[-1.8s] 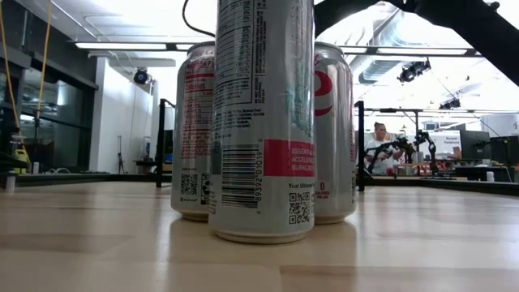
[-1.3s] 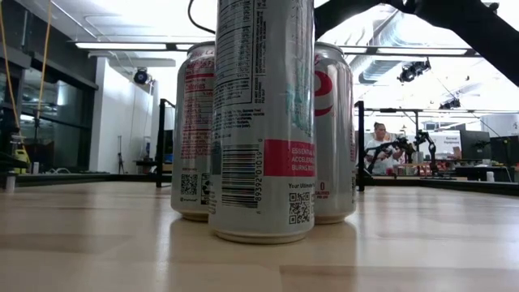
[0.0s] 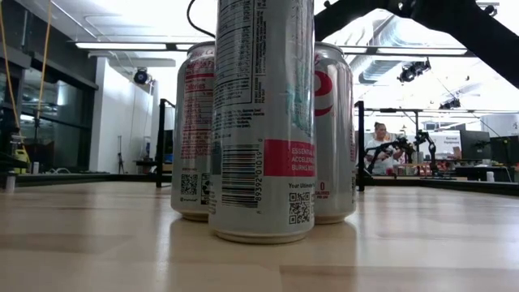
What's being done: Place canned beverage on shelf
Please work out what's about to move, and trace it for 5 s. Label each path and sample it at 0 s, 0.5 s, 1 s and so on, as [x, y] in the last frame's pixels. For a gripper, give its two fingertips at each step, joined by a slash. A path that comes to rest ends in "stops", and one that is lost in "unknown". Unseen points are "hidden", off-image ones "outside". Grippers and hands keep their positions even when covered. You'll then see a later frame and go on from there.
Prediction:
robot's left gripper: outside outside outside outside outside outside outside outside outside outside [301, 6]/outside
robot's right gripper: [191, 110]/[191, 110] [207, 122]/[207, 122] [202, 115]/[202, 115] [208, 123]/[208, 123] [246, 77]/[246, 77] outside outside [322, 15]/[322, 15] [336, 48]/[336, 48] [343, 64]/[343, 64] [345, 78]/[345, 78]

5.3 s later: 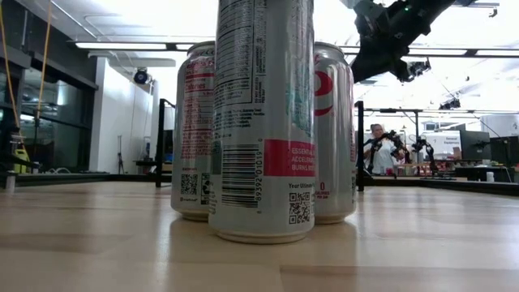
tall white energy drink can: [263, 114] [262, 113] [254, 99] [230, 79] [204, 57] [219, 76] [245, 104] hidden hidden hidden hidden
silver Diet Coke can: [216, 133] [215, 133] [203, 133] stops
silver Diet Coke can: [310, 135] [307, 135] [297, 137] stops
robot's left gripper: [292, 31]/outside [284, 58]/[280, 18] [280, 40]/[278, 18] outside outside [219, 68]/[231, 67] [228, 89]/[239, 88] [222, 107]/[232, 105] stops
robot's right gripper: [345, 84]/[345, 84] [345, 84]/[345, 84] [345, 84]/[345, 84] [345, 84]/[345, 84] [346, 85]/[346, 85] [347, 91]/[347, 91] [362, 104]/[362, 104] [343, 88]/[344, 88] stops

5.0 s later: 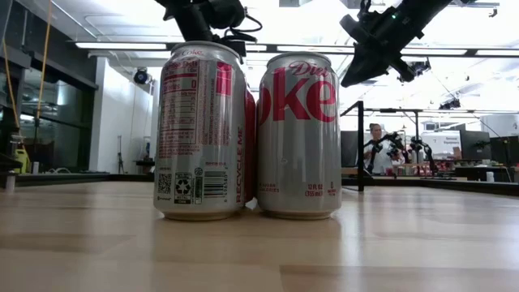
robot's left gripper: [225, 105]/[234, 105] [223, 104]/[235, 105] [246, 56]/[258, 48] [251, 51]/[249, 38] [234, 76]/[228, 66] [233, 91]/[225, 81] [229, 106]/[222, 99] [231, 105]/[225, 100] [230, 104]/[231, 102] [229, 101]/[239, 99] [228, 100]/[240, 98]

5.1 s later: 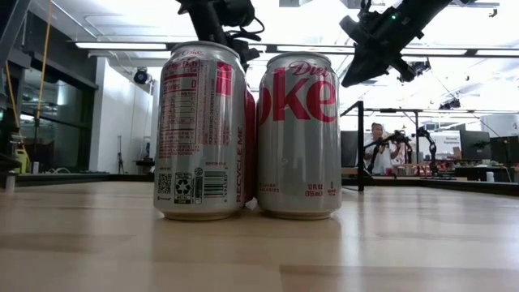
robot's left gripper: [228, 100]/[239, 98] [225, 102]/[237, 100] [229, 102]/[240, 99] [227, 102]/[241, 98] [247, 69]/[255, 59] [246, 63]/[243, 40] [230, 69]/[230, 50] [240, 65]/[239, 51] [241, 71]/[236, 65] [238, 95]/[236, 96] [235, 108]/[231, 109]
robot's right gripper: [342, 86]/[342, 86] [342, 86]/[342, 86] [341, 92]/[341, 92] [340, 95]/[340, 95] stops

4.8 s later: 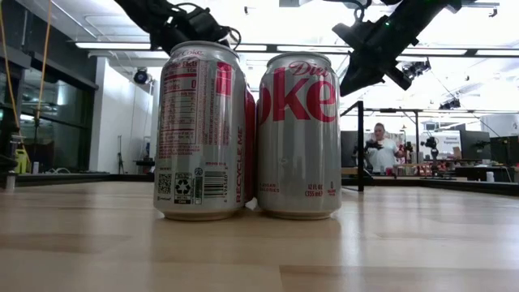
robot's left gripper: [237, 105]/[233, 106] [236, 107]/[232, 108] [235, 107]/[235, 107] [223, 102]/[232, 101] [220, 104]/[229, 104] [219, 106]/[230, 106] [220, 105]/[232, 105] [220, 105]/[232, 105] [220, 105]/[232, 105] [219, 105]/[234, 104] [225, 99]/[241, 98]

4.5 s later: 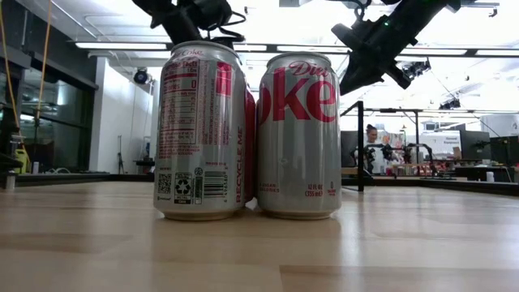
robot's left gripper: [219, 105]/[234, 104] [225, 99]/[241, 98] [227, 67]/[240, 62] [226, 77]/[228, 65] [229, 88]/[223, 83] [228, 97]/[219, 96] [228, 105]/[220, 105] [225, 93]/[223, 92] [193, 96]/[190, 96] [188, 98]/[186, 99] [187, 98]/[186, 99]

